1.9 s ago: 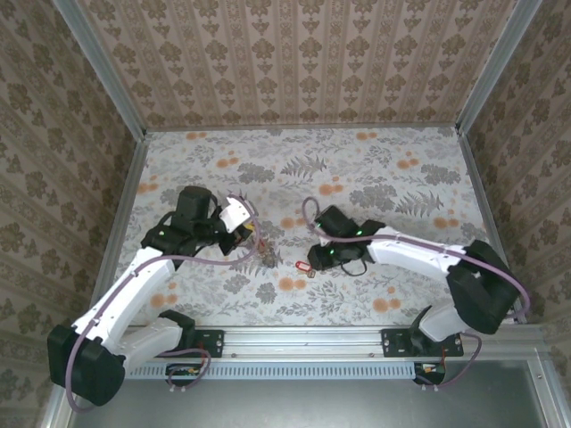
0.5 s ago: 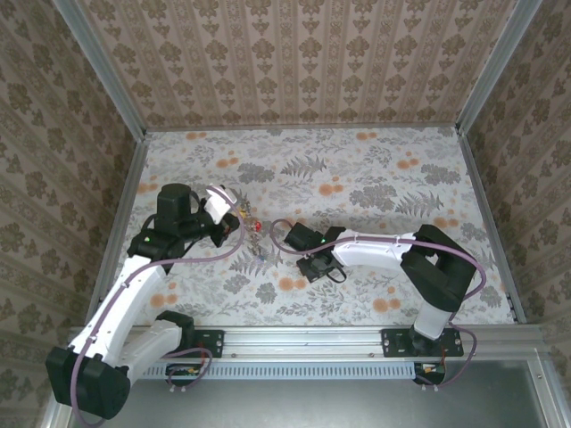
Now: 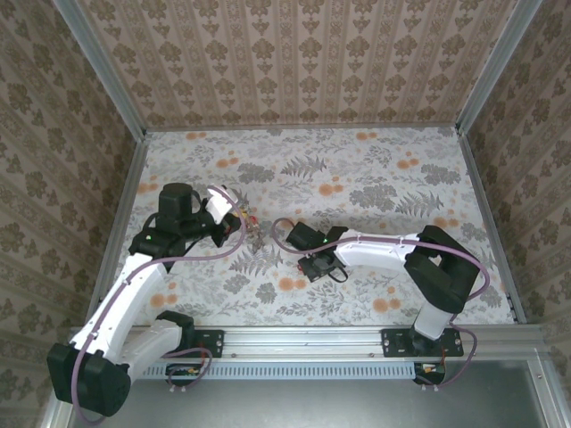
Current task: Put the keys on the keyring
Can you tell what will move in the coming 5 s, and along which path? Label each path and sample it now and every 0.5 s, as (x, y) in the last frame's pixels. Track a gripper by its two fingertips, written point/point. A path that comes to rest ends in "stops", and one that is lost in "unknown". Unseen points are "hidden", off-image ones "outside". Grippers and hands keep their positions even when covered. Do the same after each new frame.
large metal keyring with tagged keys: (252, 226) (255, 234) (254, 232) (254, 230) (256, 235) (257, 236) (256, 235) (256, 236) (256, 236) (258, 238) (264, 243)
key with red tag: (305, 268) (310, 269) hidden (329, 254) (331, 253) (336, 250) (336, 250) (337, 249) (337, 249) (330, 250) (311, 252)
robot's left gripper: (245, 215)/(245, 215) (245, 215)/(245, 215) (245, 215)/(245, 215) (246, 216)/(246, 216) (247, 219)/(247, 219) (249, 221)/(249, 221) (249, 222)/(249, 222) (249, 222)/(249, 222) (249, 222)/(249, 222) (249, 222)/(249, 222) (263, 231)/(263, 231)
robot's right gripper: (314, 268)/(317, 267) (317, 266)/(322, 264) (323, 262)/(324, 261) (334, 254)/(334, 254) (336, 251)/(337, 251) (343, 247)/(345, 247) (345, 245)/(350, 246) (346, 247)/(352, 248) (345, 250)/(350, 250) (345, 249)/(346, 249) (323, 243)/(323, 242)

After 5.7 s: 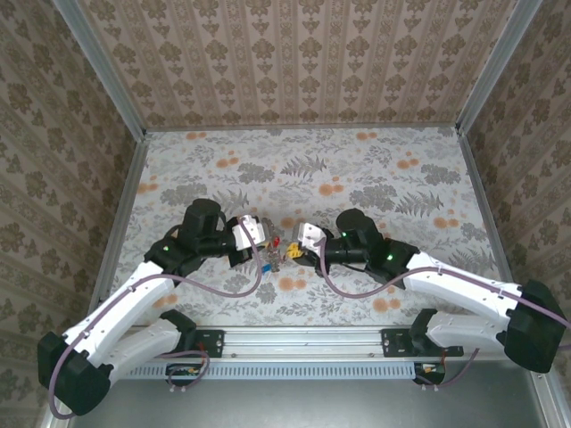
large metal keyring with tagged keys: (271, 250) (273, 249) (274, 249) (276, 246) (278, 245) (282, 250) (286, 256) (288, 256) (289, 256) stops
key with red tag: (284, 256) (282, 252) (280, 247) (279, 243) (282, 245) (288, 250) (294, 257) stops
robot's left gripper: (268, 239)/(268, 240) (270, 240)/(270, 240) (270, 237)/(270, 237) (269, 235)/(269, 235) (273, 232)/(273, 233) (280, 243)/(280, 243) (282, 245)/(282, 245) (284, 247)/(285, 247) (287, 245)/(287, 245) (285, 238)/(286, 247) (289, 241)/(290, 247)
robot's right gripper: (288, 252)/(288, 251) (277, 241)/(277, 240) (277, 234)/(277, 233) (280, 233)/(280, 233) (290, 236)/(294, 226) (292, 239)/(293, 229) (292, 246)/(291, 239) (291, 247)/(291, 242) (291, 247)/(290, 245) stops

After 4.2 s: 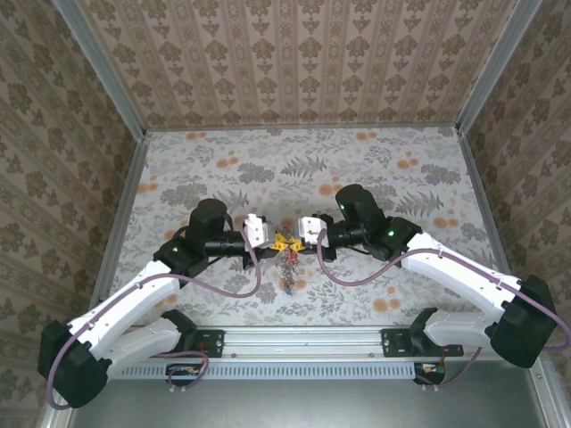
large metal keyring with tagged keys: (289, 256) (295, 255) (293, 257) (297, 256) stops
key with red tag: (294, 256) (300, 258) (297, 257) (302, 256) stops
robot's left gripper: (286, 245)/(287, 245) (285, 238)/(287, 247) (292, 246)/(292, 246) (294, 246)/(294, 246) (297, 244)/(297, 244) (297, 243)/(298, 248) (298, 244)/(298, 251) (298, 247)/(298, 247) (298, 245)/(298, 245) (299, 245)/(299, 245) (297, 240)/(298, 248)
robot's right gripper: (291, 246)/(290, 245) (294, 248)/(294, 247) (294, 247)/(294, 246) (303, 246)/(303, 240) (302, 247)/(302, 242) (301, 247)/(301, 246) (303, 247)/(303, 246) (303, 248)/(303, 243) (303, 247)/(303, 244) stops

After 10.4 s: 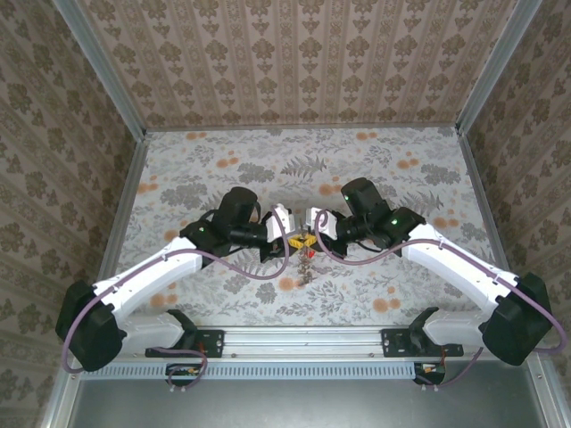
robot's left gripper: (302, 240)/(303, 246) (303, 243)/(303, 243) (303, 247)/(303, 247) (304, 246)/(304, 246) (305, 244)/(305, 244) (303, 240)/(303, 243) (305, 242)/(305, 243) (305, 243)/(305, 243) (304, 241)/(304, 241) (299, 234)/(299, 234) (299, 232)/(299, 232)
robot's right gripper: (305, 243)/(305, 242) (305, 246)/(305, 243) (309, 249)/(308, 242) (312, 249)/(311, 241) (306, 248)/(306, 243) (305, 245)/(305, 244) (308, 245)/(308, 244) (309, 247)/(309, 241) (301, 248)/(301, 243) (310, 252)/(310, 241) (299, 256)/(301, 242)

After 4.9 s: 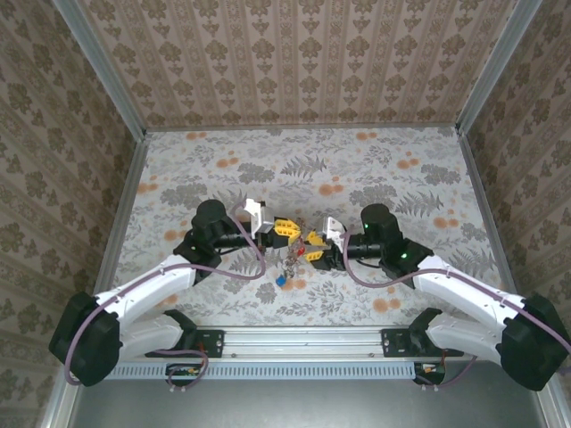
large metal keyring with tagged keys: (295, 249) (296, 247) (296, 244) (298, 246) (301, 249) (302, 253) (312, 248) (324, 234) (326, 227) (299, 229) (276, 236)
key with red tag: (301, 251) (300, 245) (299, 244) (300, 244) (302, 245) (301, 249) (310, 248) hidden hidden (286, 230) (277, 234)
robot's left gripper: (299, 232)/(299, 232) (299, 230)/(299, 231) (300, 230)/(300, 230) (299, 230)/(299, 230) (297, 237)/(297, 237) (297, 239)/(297, 239) (294, 231)/(296, 243) (264, 209)/(276, 227) (217, 208)/(245, 215) (189, 221)/(218, 213) (174, 231)/(198, 214)
robot's right gripper: (303, 257)/(304, 243) (299, 248)/(303, 234) (300, 241)/(302, 234) (305, 237)/(306, 236) (308, 238)/(308, 237) (310, 237)/(310, 236) (316, 228)/(316, 227) (333, 212)/(333, 211) (342, 200)/(342, 199) (306, 201)/(306, 200) (256, 210)/(256, 209)

